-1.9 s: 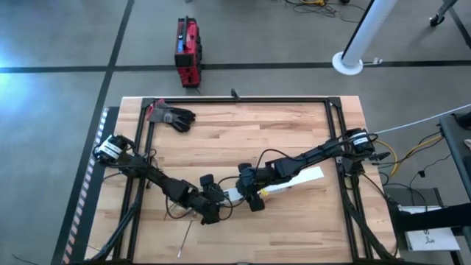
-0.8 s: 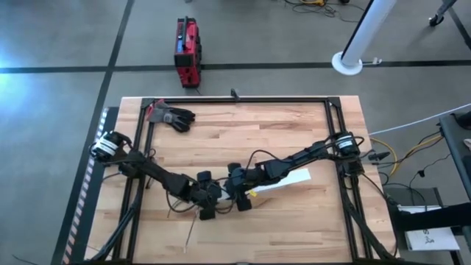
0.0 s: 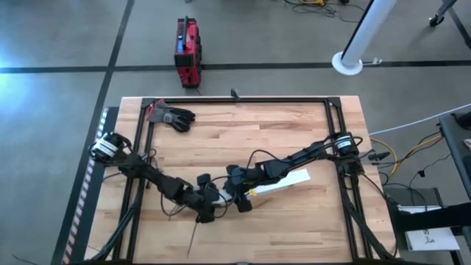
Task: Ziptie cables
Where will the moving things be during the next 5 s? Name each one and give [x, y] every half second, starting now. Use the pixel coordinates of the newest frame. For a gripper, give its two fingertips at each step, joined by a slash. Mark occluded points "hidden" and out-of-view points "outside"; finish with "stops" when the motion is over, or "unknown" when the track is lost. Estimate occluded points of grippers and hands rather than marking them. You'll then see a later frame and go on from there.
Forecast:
thin grey cable: [198, 216] [200, 206] [196, 209] [194, 211] [198, 211] [194, 209] stops

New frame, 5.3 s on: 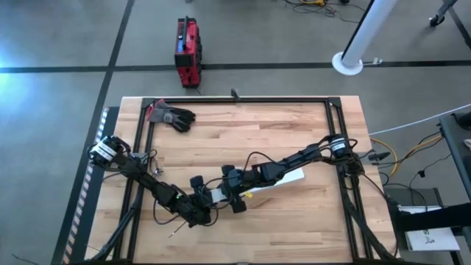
white slotted cable duct: [256, 185] [256, 185] [257, 185] [258, 184] [266, 173] [265, 177] [260, 183] [256, 177] stops
thin grey cable: [194, 212] [194, 212] [194, 211] [196, 206] [202, 182] [198, 181] [190, 184] [186, 184] [184, 187] stops
green and black wire bundle: [196, 200] [196, 200] [196, 200] [197, 195] [206, 173] [205, 170] [201, 172] [195, 170] stops
left gripper: [214, 190]/[217, 202] [214, 190]/[217, 202] [215, 189]/[218, 202] [216, 184]/[218, 196] [222, 168]/[221, 182] [226, 169]/[224, 181] [227, 171]/[225, 182] [218, 160]/[216, 172] [200, 127]/[200, 146] [174, 113]/[180, 131] [172, 126]/[186, 139]
right gripper: [222, 188]/[224, 199] [222, 188]/[224, 199] [221, 187]/[224, 200] [226, 175]/[229, 198] [267, 163]/[263, 185] [279, 162]/[274, 181] [280, 162]/[276, 179] [274, 150]/[270, 169] [267, 131]/[265, 148] [295, 133]/[294, 147] [296, 144]/[295, 155]

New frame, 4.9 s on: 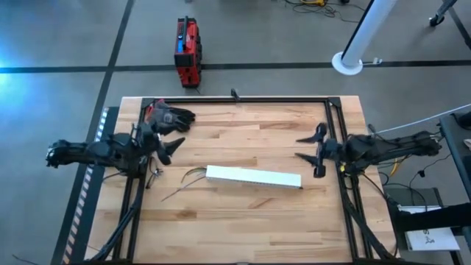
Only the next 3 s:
left gripper: [171, 125]/[185, 138] [177, 129]/[186, 142] [177, 128]/[185, 140] [179, 130]/[188, 143] [183, 132]/[190, 145] stops
right gripper: [296, 141]/[294, 153] [297, 156]/[296, 160] [298, 163]/[298, 165] [296, 158]/[296, 160] stops

